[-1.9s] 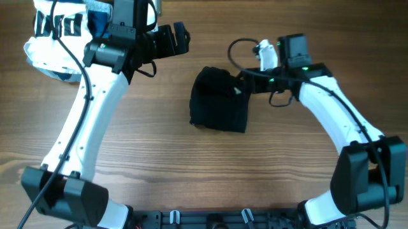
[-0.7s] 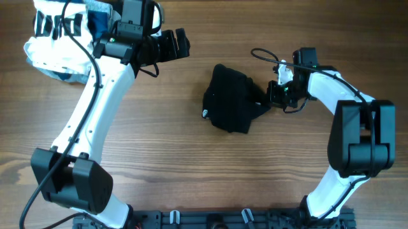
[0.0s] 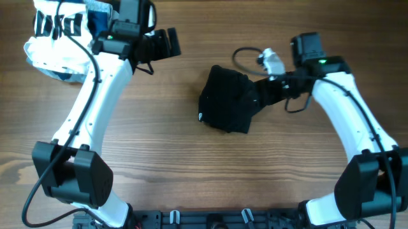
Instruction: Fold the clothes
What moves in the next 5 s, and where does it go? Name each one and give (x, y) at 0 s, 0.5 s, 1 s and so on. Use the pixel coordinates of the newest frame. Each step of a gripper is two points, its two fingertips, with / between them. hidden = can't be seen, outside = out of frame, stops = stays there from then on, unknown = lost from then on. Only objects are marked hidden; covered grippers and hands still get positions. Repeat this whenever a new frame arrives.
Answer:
black shirt with white logo: (228, 100) (228, 100) (231, 101) (237, 103) (238, 103) (238, 103) (237, 102) (216, 95) (184, 82) (169, 79) (166, 80)
robot's left gripper: (145, 51)/(176, 43) (137, 50)/(167, 42) (136, 54)/(167, 45) (138, 56)/(168, 48) (155, 53)/(185, 48) (239, 85)/(255, 91) (251, 97)/(251, 97) (197, 74)/(204, 79) (165, 48)/(185, 66) (179, 72)/(195, 92) (176, 93)/(192, 109)
robot's right gripper: (242, 99)/(258, 92) (231, 106)/(243, 98) (252, 110)/(252, 110) (250, 114)/(264, 116) (270, 70)/(298, 75) (317, 66)/(333, 76) (320, 68)/(331, 74) (320, 68)/(331, 74) (318, 69)/(329, 76) (314, 69)/(330, 78) (314, 70)/(330, 79)

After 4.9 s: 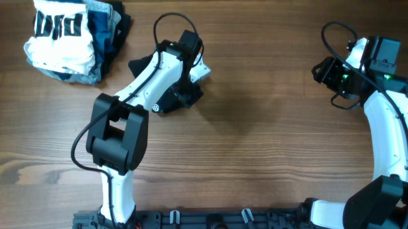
black shirt with white logo: (166, 81) (164, 79) (163, 77) hidden hidden hidden hidden hidden (50, 27) (70, 30) (69, 31)
robot's left gripper: (176, 89)/(192, 105) (176, 93)/(191, 107) (181, 91)/(181, 91) (178, 73)/(178, 73) (151, 16)/(151, 16) outside outside (16, 7)/(16, 7) (79, 23)/(83, 24) (88, 14)/(118, 22) (48, 4)/outside

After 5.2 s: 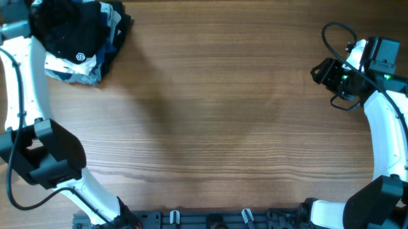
robot's left gripper: (32, 17)/(64, 2) (53, 39)/(78, 26) (47, 35)/(73, 21) (1, 0)/outside (8, 7)/outside (8, 7)/outside (8, 7)/outside (8, 8)/outside (8, 7)/outside (8, 7)/outside outside
robot's right gripper: (313, 71)/(329, 81) (311, 70)/(327, 80) (311, 68)/(328, 78) (338, 30)/(375, 37) (351, 52)/(398, 52) (329, 65)/(372, 64) (287, 113)/(322, 105) (283, 121)/(316, 116) stops

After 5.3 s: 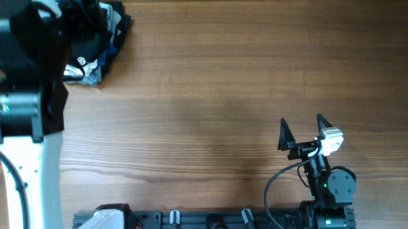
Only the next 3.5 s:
robot's left gripper: outside (80, 82)/(116, 76) (89, 115)/(123, 112) (82, 114)/(119, 112) (91, 117)/(125, 115) (99, 124)/(129, 120) stops

